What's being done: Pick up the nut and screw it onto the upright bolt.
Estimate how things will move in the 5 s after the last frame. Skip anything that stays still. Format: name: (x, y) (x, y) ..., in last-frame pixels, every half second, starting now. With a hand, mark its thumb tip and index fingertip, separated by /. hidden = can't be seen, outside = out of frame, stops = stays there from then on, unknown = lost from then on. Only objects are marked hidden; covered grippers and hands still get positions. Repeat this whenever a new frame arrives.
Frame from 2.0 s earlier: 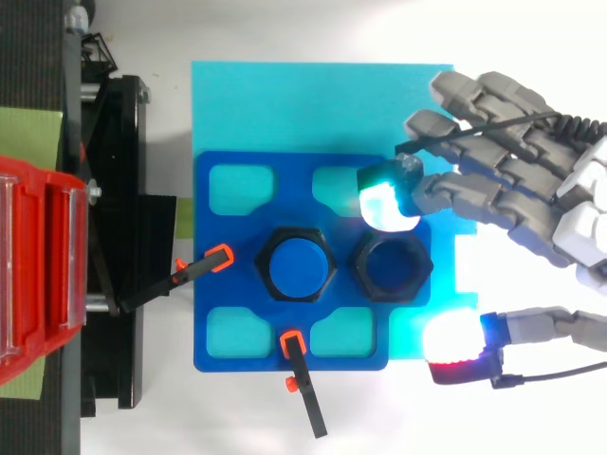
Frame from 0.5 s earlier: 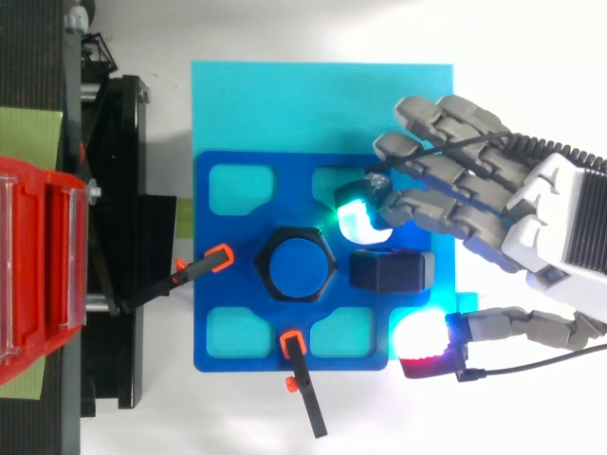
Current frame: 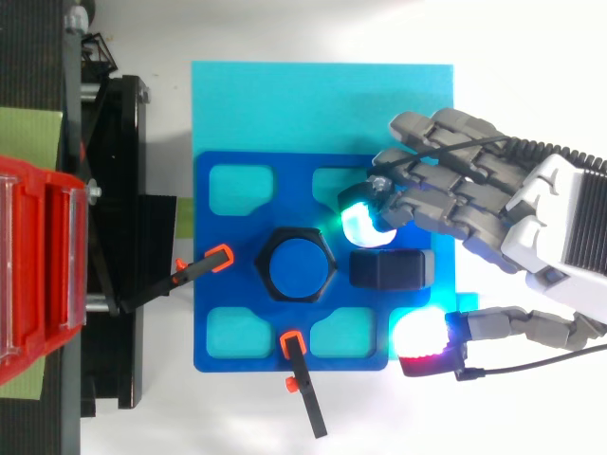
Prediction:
black hex nut: (392, 270) (392, 269) (391, 270) (391, 270) (391, 270) (391, 270) (391, 267) (394, 260) (398, 257) (409, 255) (412, 254)
five-fingered robot hand: (414, 330)/(366, 227) (406, 341)/(358, 233) (405, 337)/(362, 234) (404, 333)/(366, 235) (404, 313)/(365, 218) (404, 295)/(364, 203) (406, 285)/(364, 197) (410, 277)/(366, 189) (415, 276)/(369, 184) (425, 275)/(375, 181) (429, 276)/(376, 181)

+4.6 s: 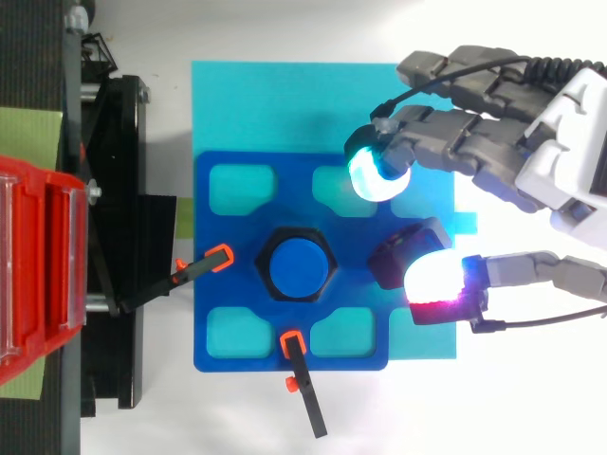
black hex nut: (411, 254) (412, 254) (414, 254) (418, 252) (418, 254) (423, 265) (425, 295) (428, 301) stops
five-fingered robot hand: (427, 275)/(377, 180) (429, 276)/(376, 181) (431, 277)/(375, 182) (437, 278)/(376, 183) (438, 282)/(375, 188) (440, 300)/(374, 206) (441, 302)/(375, 208) (439, 309)/(378, 206) (447, 319)/(387, 216) (454, 360)/(383, 261) (454, 380)/(377, 287)

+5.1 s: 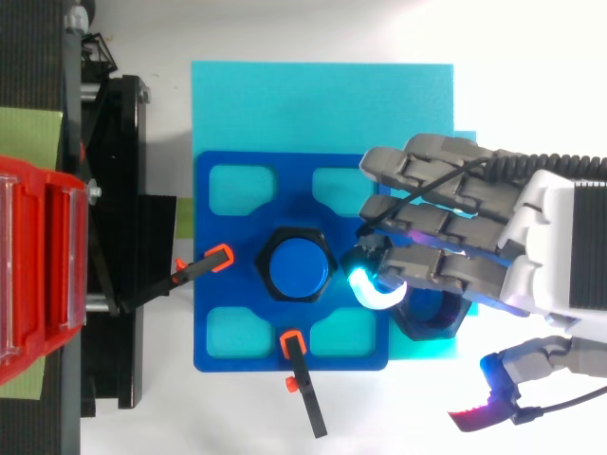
black hex nut: (430, 302) (430, 302) (431, 303) (433, 303) (431, 303) (431, 303) (432, 303) (433, 302) (433, 298) (433, 294) (434, 291)
five-fingered robot hand: (454, 382)/(376, 291) (458, 374)/(376, 292) (462, 365)/(378, 292) (460, 361)/(378, 294) (455, 365)/(373, 300) (459, 365)/(373, 302) (462, 362)/(374, 298) (465, 353)/(377, 289) (468, 347)/(380, 286) (471, 341)/(383, 282) (471, 338)/(386, 280)

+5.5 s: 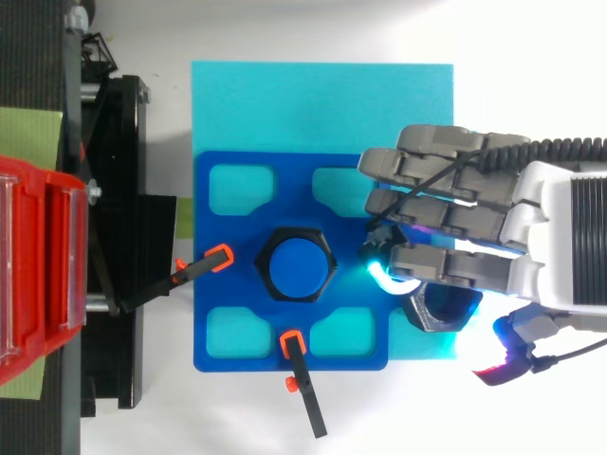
black hex nut: (441, 294) (449, 299) (446, 299) (437, 241) (411, 157) (383, 132) (363, 183) (343, 235) (328, 265) (317, 280) (312, 285)
five-fingered robot hand: (475, 343)/(393, 280) (482, 350)/(400, 282) (485, 361)/(397, 275) (484, 315)/(390, 189) (453, 233)/(376, 81) (415, 204)/(356, 50) (390, 255)/(335, 110) (366, 306)/(313, 170) (350, 335)/(296, 204) (342, 350)/(282, 222) (339, 354)/(275, 228)

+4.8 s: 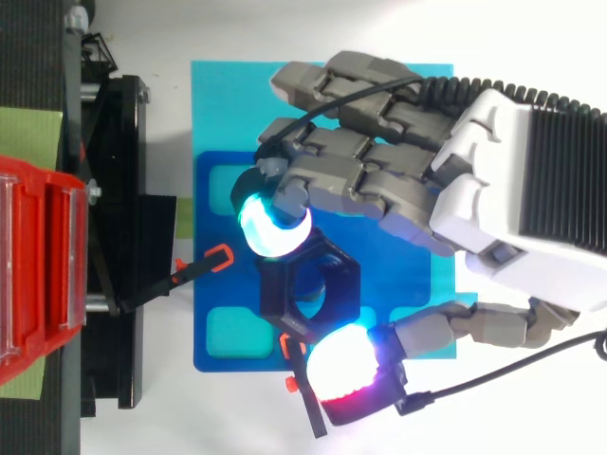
black hex nut: (310, 289) (314, 279) (317, 282) (317, 275) (317, 268) (317, 260) (319, 253) (316, 254) (314, 257) (312, 263) (311, 266)
five-fingered robot hand: (337, 359)/(273, 232) (341, 347)/(277, 222) (345, 348)/(279, 226) (345, 341)/(279, 219) (344, 334)/(279, 212) (342, 328)/(279, 205) (341, 320)/(281, 197) (334, 322)/(275, 199) (328, 326)/(270, 201) (327, 331)/(270, 207) (325, 333)/(269, 210)

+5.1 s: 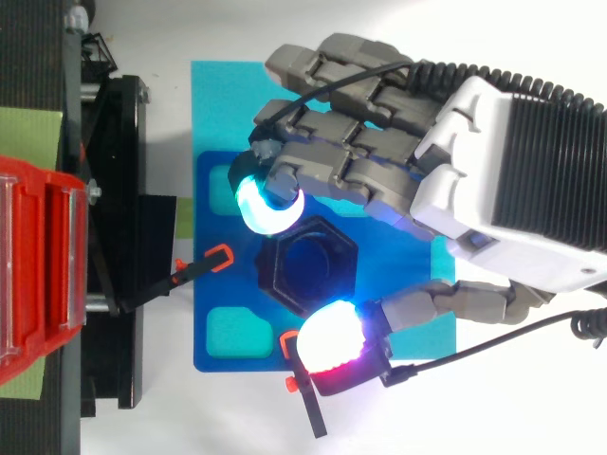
five-fingered robot hand: (325, 334)/(268, 210) (316, 336)/(262, 214) (313, 337)/(261, 215) (308, 337)/(258, 216) (309, 337)/(259, 215) (313, 336)/(264, 213) (314, 337)/(257, 211) (315, 339)/(244, 208) (314, 354)/(227, 211) (309, 384)/(211, 229) (302, 412)/(201, 253)

